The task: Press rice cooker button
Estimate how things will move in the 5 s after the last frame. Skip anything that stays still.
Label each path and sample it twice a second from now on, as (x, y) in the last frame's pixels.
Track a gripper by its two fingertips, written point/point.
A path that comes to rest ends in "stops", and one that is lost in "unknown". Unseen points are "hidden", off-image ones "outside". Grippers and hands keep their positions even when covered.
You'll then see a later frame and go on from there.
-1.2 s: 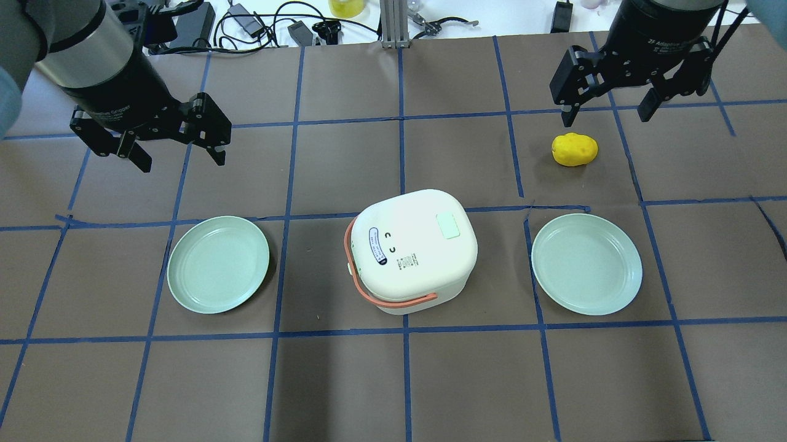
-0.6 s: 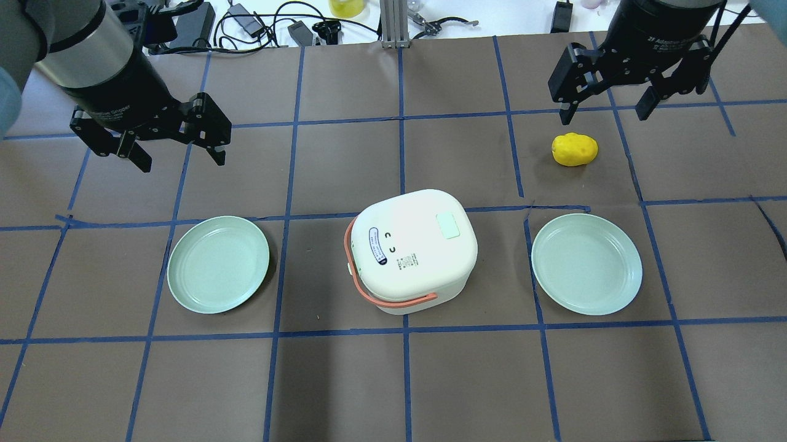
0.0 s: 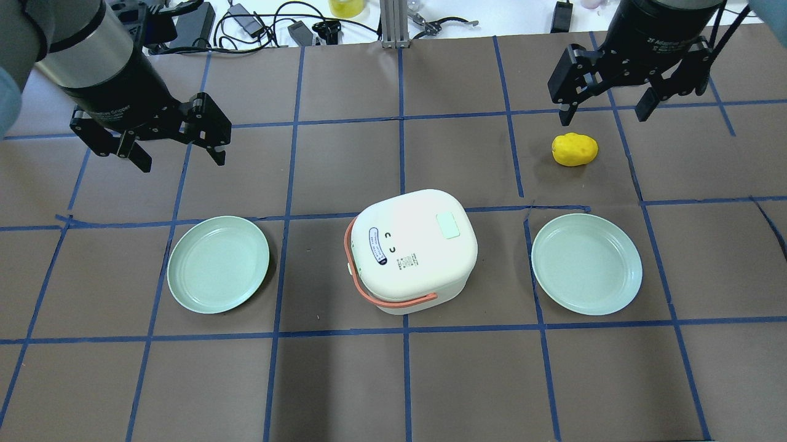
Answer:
robot's right gripper: (566, 119)/(637, 115) (567, 120)/(638, 115) (566, 120)/(636, 116) (559, 131)/(591, 129) (516, 167)/(520, 166) (479, 187)/(480, 187) (460, 205)/(460, 205) (454, 213)/(454, 213) (455, 225)/(455, 225) (451, 226)/(451, 226) (449, 226)/(449, 226)

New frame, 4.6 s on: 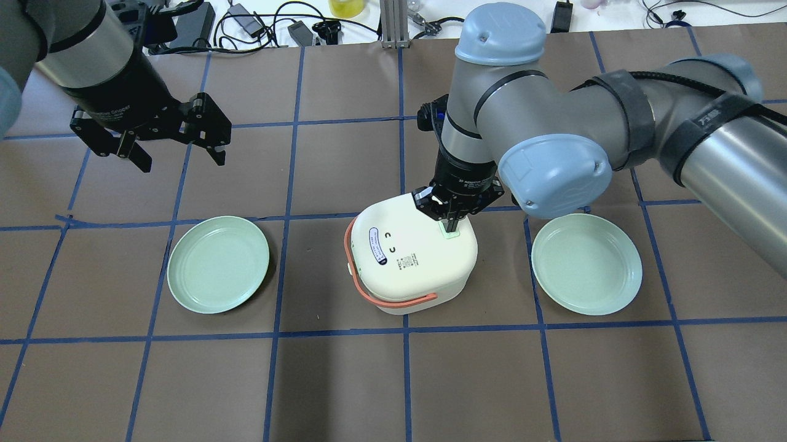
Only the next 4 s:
white rice cooker lid: (414, 243) (415, 242) (415, 241) (407, 237) (372, 231) (360, 233) stops
robot's right gripper: (450, 226)/(450, 226) (449, 226)/(449, 226) (446, 221)/(446, 221) (436, 198)/(438, 198) (438, 137)/(483, 136) (513, 109)/(583, 110) (564, 103)/(634, 105) (567, 110)/(637, 111) (568, 110)/(638, 111)

